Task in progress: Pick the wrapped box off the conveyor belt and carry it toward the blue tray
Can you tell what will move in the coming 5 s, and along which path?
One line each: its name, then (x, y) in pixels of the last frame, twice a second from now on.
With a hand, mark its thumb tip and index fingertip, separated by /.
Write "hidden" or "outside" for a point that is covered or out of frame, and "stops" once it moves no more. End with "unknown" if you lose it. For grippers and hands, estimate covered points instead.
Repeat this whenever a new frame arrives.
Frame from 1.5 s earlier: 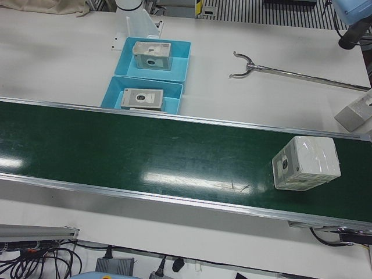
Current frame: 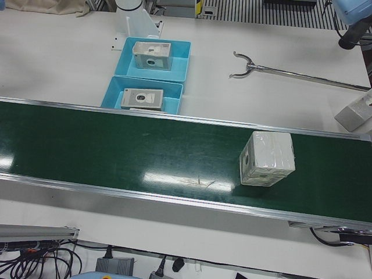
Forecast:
plastic-wrapped white box: (266, 159) (253, 157) (240, 156) (228, 154) (217, 153) (206, 151) (194, 150) (180, 149) (165, 147) (153, 146) (141, 144)

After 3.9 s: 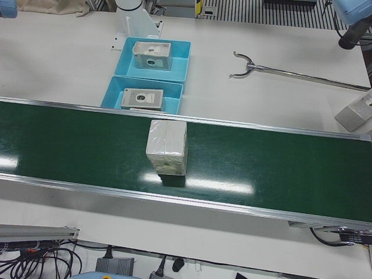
plastic-wrapped white box: (167, 148) (155, 146) (143, 144) (132, 143) (122, 142) (111, 141) (99, 139) (88, 138) (78, 137) (67, 136) (56, 134)

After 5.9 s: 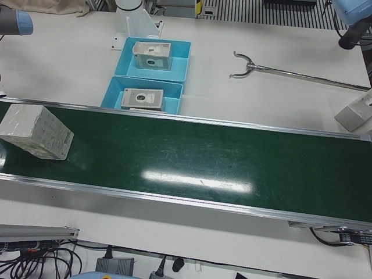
plastic-wrapped white box: (36, 132) (27, 131) (18, 129) (11, 128) (5, 126) (8, 115) (22, 95) (55, 70) (88, 46) (111, 33) (125, 27)
five-fingered robot hand: (7, 95)/(0, 134) (8, 95)/(0, 134) (9, 95)/(0, 135) (9, 95)/(0, 136) (8, 95)/(0, 138) (8, 88)/(2, 132) (15, 72)/(9, 117) (49, 43)/(44, 86) (82, 14)/(79, 55) (102, 1)/(103, 37) (111, 0)/(119, 29)

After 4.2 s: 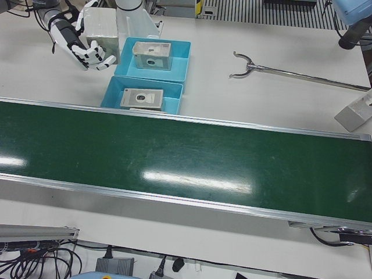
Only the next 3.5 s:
plastic-wrapped white box: (102, 35) (117, 30) (131, 25) (140, 41) (148, 60) (152, 70) stops
white box with printed label: hidden hidden (370, 171) (361, 170) (350, 168) (341, 167) (332, 166) (327, 165)
five-fingered robot hand: (96, 2)/(94, 42) (106, 1)/(110, 34) (115, 0)/(125, 25) (119, 0)/(133, 26) (122, 0)/(139, 29) (104, 12)/(113, 43) (64, 36)/(54, 68) (38, 51)/(15, 84)

